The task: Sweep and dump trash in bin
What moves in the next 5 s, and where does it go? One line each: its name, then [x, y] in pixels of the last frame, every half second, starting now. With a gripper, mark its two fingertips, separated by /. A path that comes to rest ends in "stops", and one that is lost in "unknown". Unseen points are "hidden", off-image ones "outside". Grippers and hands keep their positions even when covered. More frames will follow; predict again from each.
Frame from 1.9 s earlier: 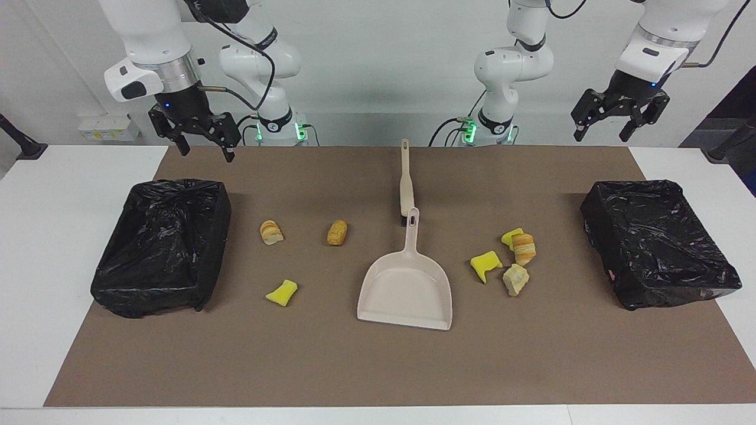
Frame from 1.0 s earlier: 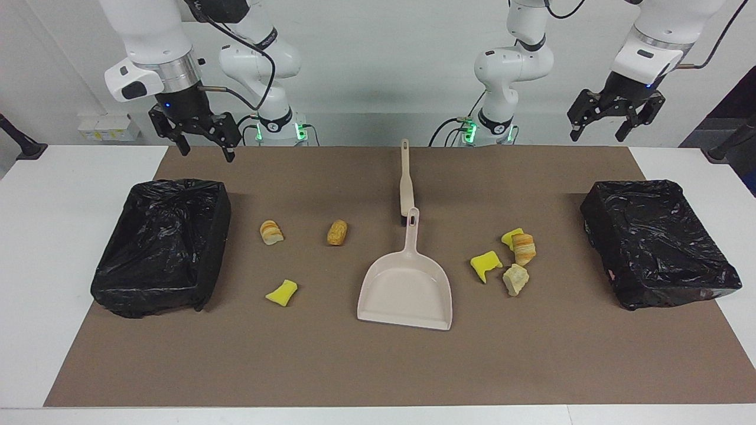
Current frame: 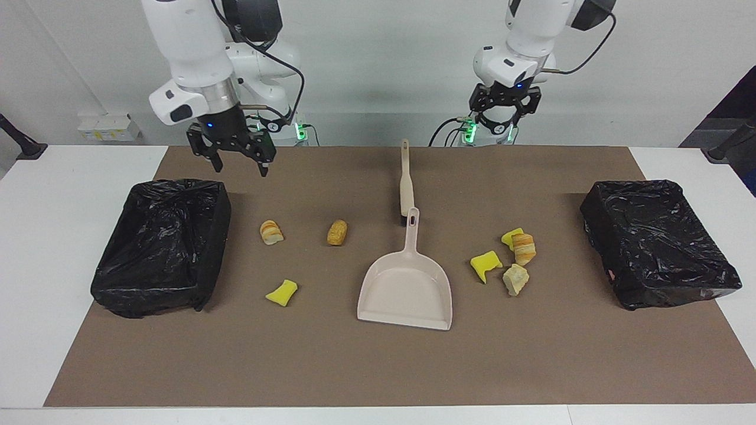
beige dustpan: [405, 283] [405, 283] [405, 283] [405, 284] [403, 285] [403, 285] [408, 276] [406, 268] [399, 257] [389, 248] [389, 248]
beige hand brush: [405, 184] [405, 184] hidden hidden hidden hidden [457, 173] [523, 184] [558, 198] [540, 211] [502, 219]
notched yellow sponge piece: [486, 264] [486, 264] [486, 264] [486, 264] [486, 264] [486, 264] [486, 264] [486, 264] [486, 264] [486, 264] [467, 267]
small yellow sponge piece: [512, 237] [512, 237] [512, 237] [512, 237] [512, 237] [512, 237] [512, 237] [512, 237] [512, 237] [512, 237] [483, 240]
striped croissant piece: [523, 248] [523, 248] [523, 248] [523, 248] [523, 248] [523, 248] [523, 248] [523, 248] [523, 248] [523, 248] [491, 253]
robot's left gripper: [474, 123]/[509, 124] [425, 141]/[456, 143] [401, 159]/[429, 161] [396, 161]/[421, 163] [406, 162]/[414, 162] [417, 153]/[425, 153] [452, 139]/[461, 139] [512, 142]/[521, 142] [547, 173]/[555, 171] [518, 184]/[525, 182] [488, 191]/[496, 190]
robot's right gripper: [227, 173]/[269, 177] [325, 223]/[362, 230] [385, 237]/[418, 245] [396, 241]/[427, 247] [405, 249]/[420, 252] [403, 252]/[414, 254] [394, 241]/[405, 240] [373, 249]/[380, 242] [362, 252]/[364, 242] [353, 248]/[353, 238] [354, 250]/[354, 240]

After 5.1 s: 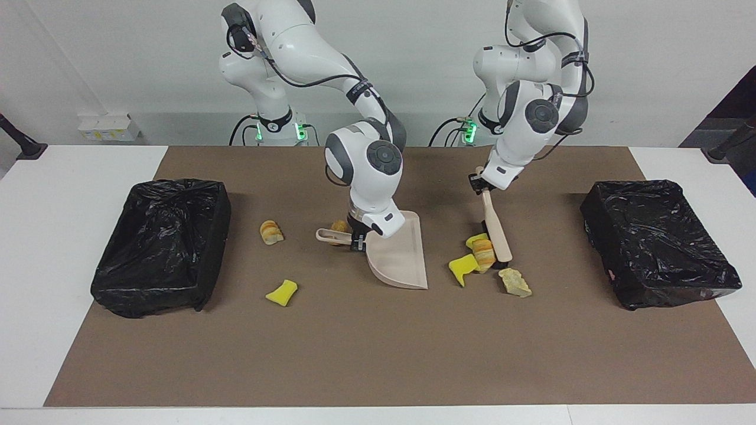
beige hand brush: [494, 221] [445, 216] [430, 206] [484, 220] [552, 257] [530, 269] [460, 246] [412, 222] [415, 222] [442, 212] [489, 210]
notched yellow sponge piece: [462, 268] [417, 268] [403, 269] [401, 268] [400, 266] [399, 264] [399, 263] [389, 257] stops
small yellow sponge piece: [476, 241] [425, 235] [391, 239] [393, 236] [392, 235] [391, 234] [389, 231] [373, 227] stops
striped croissant piece: [483, 254] [432, 247] [404, 245] [406, 241] [405, 240] [404, 238] [403, 236] [389, 230] stops
pale torn bread piece: [514, 282] [514, 282] [514, 282] [514, 282] [514, 282] [511, 281] [443, 252] [403, 230] [404, 230] [415, 234] [431, 234]
robot's left gripper: [477, 193]/[485, 192] [434, 186]/[442, 186] [407, 175]/[415, 175] [469, 184]/[478, 184] [537, 226]/[547, 226] [520, 239]/[529, 239] [453, 215]/[462, 216] [405, 190]/[414, 191] [407, 192]/[416, 192] [430, 179]/[439, 179] [481, 169]/[490, 169]

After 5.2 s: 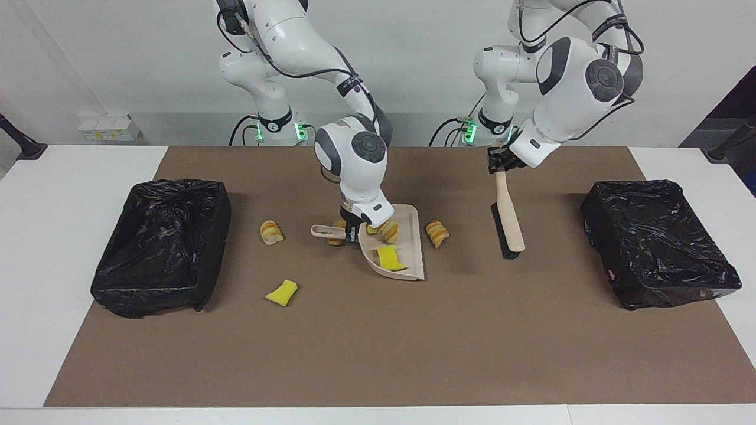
beige dustpan: [385, 241] [387, 237] [386, 229] [386, 229] [382, 232] [350, 229] [290, 209] [209, 195] [149, 187] [118, 192] [112, 201]
beige hand brush: [506, 209] [479, 207] [447, 193] [430, 188] [440, 186] [453, 181] [424, 183] [420, 189] stops
notched yellow sponge piece: [390, 257] [392, 254] [391, 245] [390, 244] [385, 249] [354, 245] [292, 227] [205, 214] [142, 204] [115, 209] [125, 221]
small yellow sponge piece: [373, 228] [376, 224] [373, 216] [373, 216] [369, 218] [340, 212] [282, 192] [200, 179] [144, 169] [120, 170] [147, 185]
striped croissant piece: [389, 231] [391, 228] [386, 219] [386, 218] [382, 222] [353, 214] [295, 194] [212, 180] [156, 173] [133, 176] [160, 192]
pale torn bread piece: [437, 234] [437, 234] [428, 234] [405, 226] [400, 229] [373, 227] [317, 209] [234, 193] [176, 187] [149, 195] [166, 213]
robot's left gripper: [493, 172]/[501, 172] [471, 176]/[479, 176] [445, 164]/[453, 165] [435, 159]/[443, 162] [445, 155]/[452, 158] [447, 147]/[455, 148] [414, 155]/[422, 155] [409, 165]/[416, 164] [406, 166]/[418, 165] [415, 176]/[442, 173] [463, 186]/[494, 186]
robot's right gripper: [349, 244]/[349, 235] [352, 241]/[352, 232] [351, 233]/[350, 223] [351, 233]/[350, 224] [346, 235]/[345, 226] [308, 226]/[310, 217] [249, 210]/[253, 200] [161, 199]/[166, 190] [102, 185]/[108, 176] [58, 179]/[66, 169] [48, 181]/[55, 171]

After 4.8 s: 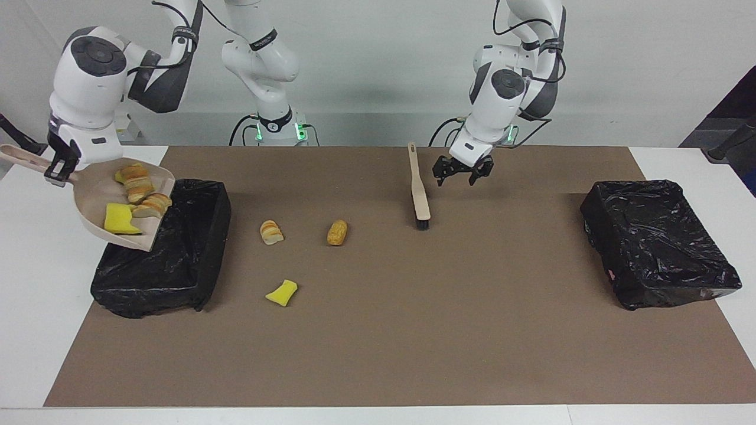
beige dustpan: [115, 201] [107, 203] [93, 202] [88, 201] [89, 201] [96, 202] [134, 217] [216, 235] [311, 252] [378, 262] [408, 272]
notched yellow sponge piece: [121, 220] [133, 223] [124, 222] [122, 220] [145, 231] [148, 247] hidden hidden [145, 250] stops
small yellow sponge piece: [124, 176] [186, 200] [194, 204] stops
striped croissant piece: [137, 184] [198, 206] [208, 210] stops
pale torn bread piece: [151, 207] [191, 225] [197, 228] stops
robot's left gripper: [442, 185]/[471, 184] [498, 177]/[532, 178] [527, 163]/[565, 162] [567, 150]/[608, 146] stops
robot's right gripper: [57, 184]/[64, 173] [47, 182]/[54, 171] [33, 177]/[39, 166] [29, 170]/[35, 159] [35, 174]/[40, 163] [36, 177]/[42, 166] [75, 193]/[83, 184] [172, 218]/[182, 211] [295, 219]/[307, 214] [362, 222]/[375, 222] [399, 235]/[411, 236]

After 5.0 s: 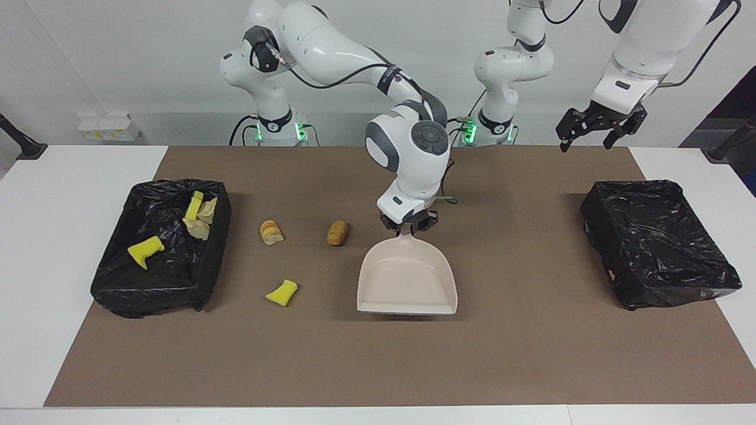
beige dustpan: [406, 272] [426, 273] stops
beige hand brush: hidden hidden hidden [418, 188] [418, 188] [416, 188] [411, 186] [362, 187] [296, 199] [258, 208] [269, 218]
robot's left gripper: [566, 149]/[606, 145] [566, 149]/[606, 145] [566, 149]/[606, 145] [566, 149]/[606, 145] [566, 149]/[606, 145] [566, 148]/[606, 145] [566, 148]/[606, 145] [562, 149]/[602, 147] [523, 162]/[562, 164] [451, 202]/[486, 207] [414, 224]/[446, 229]
robot's right gripper: [398, 235]/[409, 236] [417, 238]/[429, 238] [415, 233]/[439, 234] [414, 186]/[437, 187] [406, 166]/[427, 166] [405, 160]/[420, 160] [413, 159]/[421, 160] [369, 148]/[377, 150] [312, 165]/[320, 169] [272, 173]/[279, 177] [281, 184]/[289, 187]

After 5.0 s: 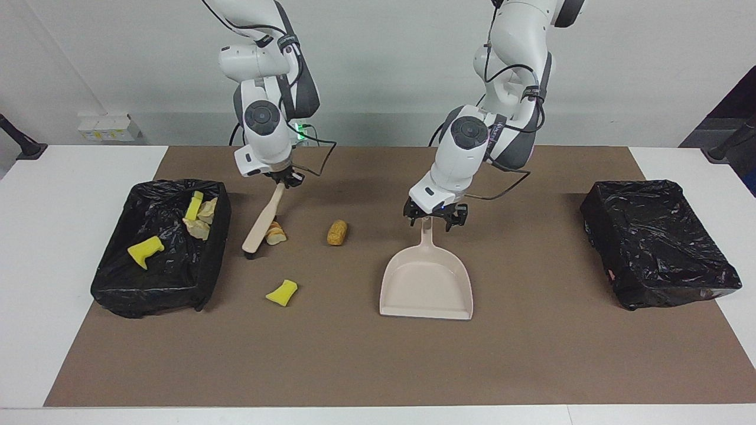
beige dustpan: [425, 276] [425, 276] [424, 277] [427, 272] [442, 255] [452, 236] [446, 233] [439, 235] stops
beige hand brush: [265, 217] [320, 221] [308, 230] [261, 269] [255, 289] [287, 262] [313, 241] [327, 231] [343, 231] [392, 223] [411, 199]
small croissant piece: [274, 233] [331, 244] [335, 244] [335, 244] [335, 244] [335, 244] [340, 240] [347, 236] [365, 240] [410, 239] [445, 222]
brown bread roll: [338, 233] [346, 230] [346, 230] [346, 230] [346, 230] [346, 230] [350, 226] [354, 221] stops
yellow sponge wedge: [282, 293] [282, 293] [282, 293] [282, 293] [287, 289] [310, 271] [330, 257] [341, 250] [355, 253] [401, 252] [430, 238]
robot's left gripper: [414, 225]/[446, 230] [409, 221]/[440, 225] [421, 222]/[434, 224] [429, 218]/[440, 221] [483, 194]/[493, 200] [506, 191]/[513, 200] [493, 204]/[499, 213] stops
robot's right gripper: [279, 183]/[287, 186] [327, 184]/[335, 186] [314, 188]/[324, 189] [252, 230]/[262, 229] [242, 256]/[252, 254] [273, 227]/[282, 225] [307, 202]/[316, 201] [327, 192]/[335, 193] [353, 197]/[361, 199] [402, 187]/[410, 188] [405, 164]/[414, 164]

